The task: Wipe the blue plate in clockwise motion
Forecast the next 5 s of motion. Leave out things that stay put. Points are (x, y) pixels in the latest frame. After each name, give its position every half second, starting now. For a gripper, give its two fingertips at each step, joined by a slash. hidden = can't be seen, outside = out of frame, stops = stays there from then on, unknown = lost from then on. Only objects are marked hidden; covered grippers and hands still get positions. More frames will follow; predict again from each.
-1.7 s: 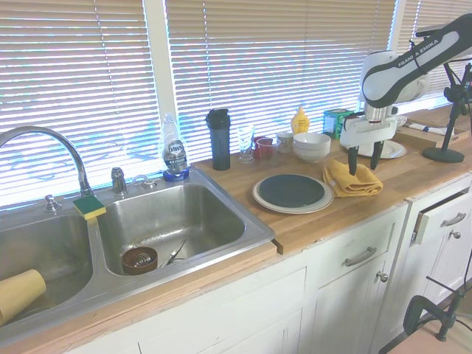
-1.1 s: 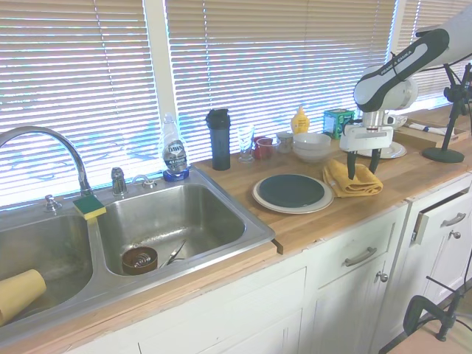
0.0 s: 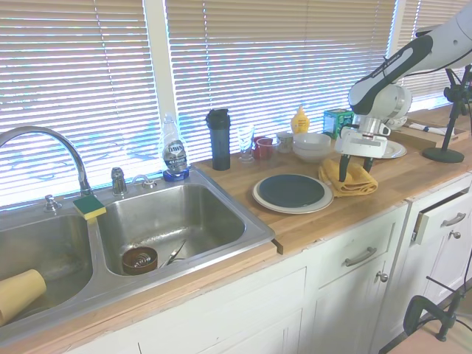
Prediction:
yellow cloth: (347, 178) (346, 178) (345, 178) (346, 176) (349, 166) (339, 160) (328, 164) (320, 176) (309, 182) (294, 185) (288, 177)
robot gripper: (341, 181)/(365, 177) (344, 182)/(363, 178) (348, 183)/(360, 178) (352, 179)/(360, 174) (352, 162)/(359, 158) (340, 153)/(347, 149) (328, 158)/(335, 153) (320, 175)/(326, 169) (308, 185)/(314, 179) (288, 194)/(294, 186) (280, 185)/(286, 179)

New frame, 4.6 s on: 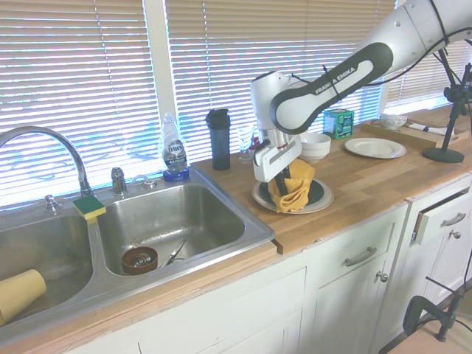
yellow cloth: (291, 185) (290, 177) (299, 176) (305, 181) (303, 185) (297, 183) (294, 178) (299, 171) (312, 159) (325, 147) (342, 151)
robot gripper: (284, 195)/(290, 188) (283, 185)/(289, 179) (296, 183)/(302, 177) (303, 190)/(309, 182) (299, 195)/(305, 187) (290, 193)/(297, 186) (288, 187)/(295, 180) (296, 177)/(303, 171) (310, 160)/(317, 155) (325, 143)/(332, 139) (342, 146)/(349, 141)

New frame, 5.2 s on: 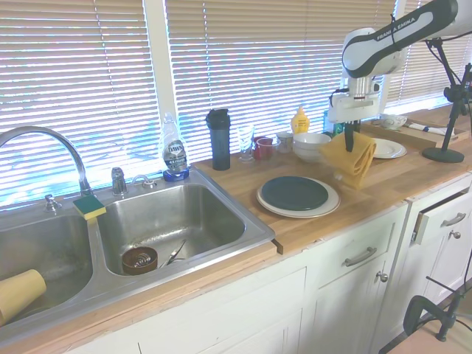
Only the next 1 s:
yellow cloth: (350, 157) (354, 175) (359, 178)
robot gripper: (350, 152)/(357, 148) (355, 175)/(362, 170) (363, 178)/(369, 173)

